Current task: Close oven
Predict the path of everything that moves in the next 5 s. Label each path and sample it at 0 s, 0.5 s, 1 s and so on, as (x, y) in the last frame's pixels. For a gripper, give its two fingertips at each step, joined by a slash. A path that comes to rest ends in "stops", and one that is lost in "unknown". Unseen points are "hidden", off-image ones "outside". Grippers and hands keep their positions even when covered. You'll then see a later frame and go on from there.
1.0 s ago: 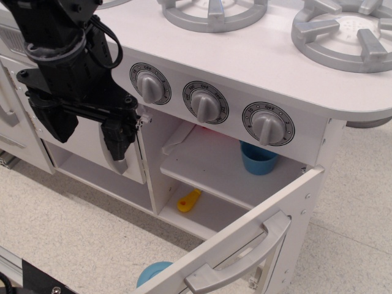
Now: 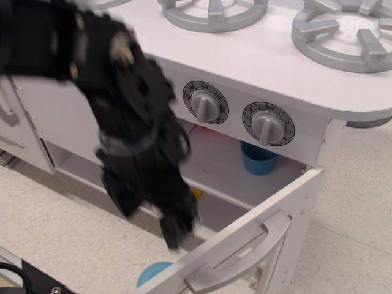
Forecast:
white oven door with window and gray handle: (232, 282) (228, 279) (223, 273) (210, 245) (206, 229) (207, 228) (207, 223) (211, 209) (216, 197) (217, 194) (218, 192)
black two-finger gripper: (127, 217)/(173, 248) (134, 243)/(176, 279) (129, 246)/(167, 282) (110, 193)/(153, 219) (105, 194)/(156, 215) (127, 234)/(177, 250) (148, 223)/(196, 237) (154, 198)/(201, 211) (159, 183)/(205, 194) (158, 181)/(204, 192) (150, 181)/(197, 195)

